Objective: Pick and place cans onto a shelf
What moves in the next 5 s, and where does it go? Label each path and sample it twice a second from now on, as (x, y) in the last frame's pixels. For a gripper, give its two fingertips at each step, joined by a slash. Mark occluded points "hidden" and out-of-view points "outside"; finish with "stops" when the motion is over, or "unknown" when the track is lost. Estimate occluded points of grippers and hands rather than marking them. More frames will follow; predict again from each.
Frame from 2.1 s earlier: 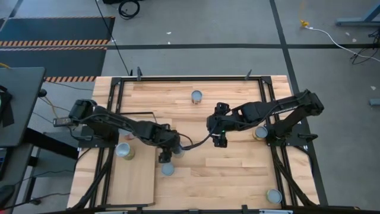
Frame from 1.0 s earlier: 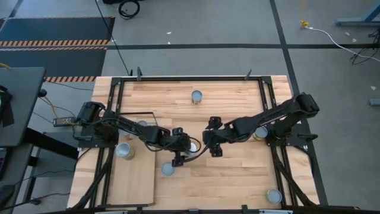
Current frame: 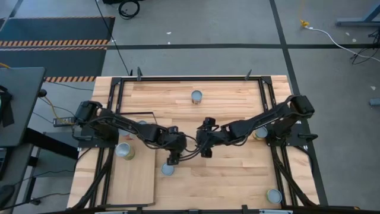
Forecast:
robot's left gripper: (181, 142)/(182, 154) (159, 142)/(159, 156) (147, 142)/(147, 155) (145, 142)/(146, 155) (144, 142)/(145, 155) (145, 140)/(146, 153) (144, 139)/(146, 155) (148, 130)/(150, 147) (171, 102)/(177, 116) (180, 76)/(189, 87) (195, 81)/(202, 92)
robot's right gripper: (195, 145)/(197, 129) (191, 148)/(194, 131) (195, 162)/(195, 144) (195, 161)/(197, 144) (196, 161)/(198, 143) (198, 162)/(199, 144) (199, 163)/(199, 145) (197, 159)/(198, 142) (207, 127)/(211, 111) (217, 99)/(224, 85) (221, 89)/(228, 76)

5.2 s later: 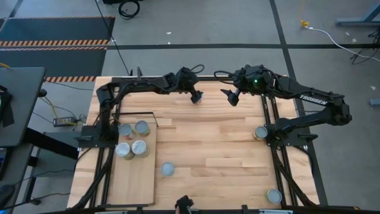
orange-labelled can: (198, 97) (197, 97) (196, 97) (191, 94) (186, 91) (185, 102) (170, 124) (145, 147) (120, 170) (119, 174) (121, 173)
robot's left gripper: (195, 81)/(202, 92) (193, 82)/(201, 91) (187, 87)/(197, 93) (187, 90)/(191, 92) (181, 89)/(182, 89) (185, 92)/(185, 92) (172, 120)/(172, 121) (132, 163)/(132, 163) (118, 167)/(118, 167) stops
robot's right gripper: (220, 90)/(228, 76) (220, 87)/(229, 74) (213, 87)/(222, 77) (219, 80)/(226, 67) (231, 83)/(237, 69) (222, 83)/(227, 68) (215, 102)/(215, 85) (209, 102)/(214, 90) (199, 130)/(204, 116) (196, 137)/(201, 122) (191, 151)/(195, 135)

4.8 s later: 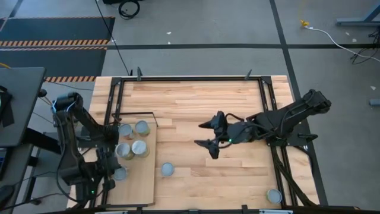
robot's left gripper: (120, 166)/(121, 166) (120, 166)/(121, 166) (118, 160)/(120, 166) (118, 160)/(121, 168) (161, 151)/(162, 160) (186, 105)/(190, 113) (193, 89)/(196, 95) (189, 69)/(192, 75) (165, 56)/(168, 63) (165, 64)/(165, 72) (148, 104)/(149, 111)
robot's right gripper: (194, 142)/(199, 127) (186, 164)/(189, 147) (186, 164)/(188, 147) (189, 160)/(193, 145) (217, 176)/(221, 161) (255, 153)/(260, 139) (253, 143)/(261, 135) (252, 138)/(258, 134) (255, 137)/(256, 135) (234, 131)/(234, 130) (196, 145)/(195, 144)

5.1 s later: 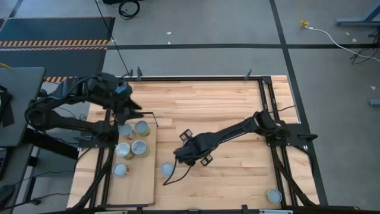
robot's left gripper: (142, 109)/(144, 116) (142, 110)/(142, 118) (145, 102)/(145, 112) (151, 102)/(151, 112) (177, 105)/(174, 121) (185, 115)/(187, 129) (186, 127)/(187, 141) (187, 143)/(186, 157) (190, 146)/(190, 159) (194, 146)/(195, 157) (182, 154)/(183, 166)
robot's right gripper: (193, 147)/(193, 147) (193, 153)/(192, 151) (193, 148)/(192, 142) (200, 136)/(201, 130) (210, 115)/(213, 110) (219, 114)/(224, 104) (226, 118)/(231, 105) (227, 120)/(233, 106) stops

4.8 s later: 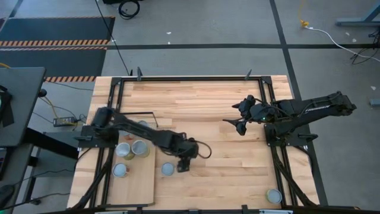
robot's left gripper: (188, 150)/(189, 161) (154, 162)/(156, 176) (133, 169)/(144, 174) (133, 168)/(145, 170) (133, 165)/(145, 167) (133, 165)/(145, 167) (131, 165)/(146, 169) (143, 168)/(156, 178) (164, 173)/(164, 189) (172, 172)/(175, 180) (172, 173)/(176, 177)
robot's right gripper: (226, 120)/(232, 107) (222, 124)/(227, 111) (221, 128)/(226, 115) (221, 130)/(226, 118) (222, 135)/(225, 123) (222, 136)/(225, 124) (222, 136)/(225, 124) (223, 139)/(225, 128) (224, 145)/(224, 132) (225, 146)/(227, 133) (227, 148)/(229, 136)

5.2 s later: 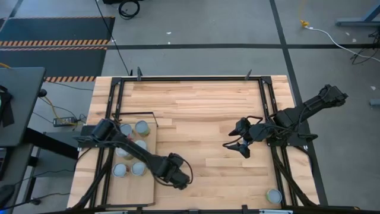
robot's left gripper: (172, 172)/(176, 175) (171, 170)/(175, 173) (175, 173)/(176, 174) (176, 174)/(176, 174) (154, 188)/(154, 189) (131, 185)/(132, 185) (126, 190)/(126, 190) (124, 191)/(125, 191) (121, 192)/(125, 194) (119, 190)/(123, 192) (114, 199)/(118, 201)

